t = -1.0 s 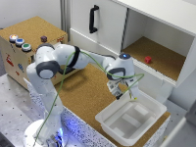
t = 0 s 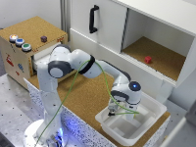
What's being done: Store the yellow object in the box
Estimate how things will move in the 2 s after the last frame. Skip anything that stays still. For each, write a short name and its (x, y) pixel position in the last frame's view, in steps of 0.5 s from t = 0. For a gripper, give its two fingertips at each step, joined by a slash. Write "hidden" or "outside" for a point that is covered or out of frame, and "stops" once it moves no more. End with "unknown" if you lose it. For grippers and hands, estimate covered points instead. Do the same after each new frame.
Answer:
gripper: (132, 114)/(133, 110) (132, 113)/(134, 103) (133, 94)/(131, 84) (121, 86)/(116, 77) (110, 78)/(103, 70)

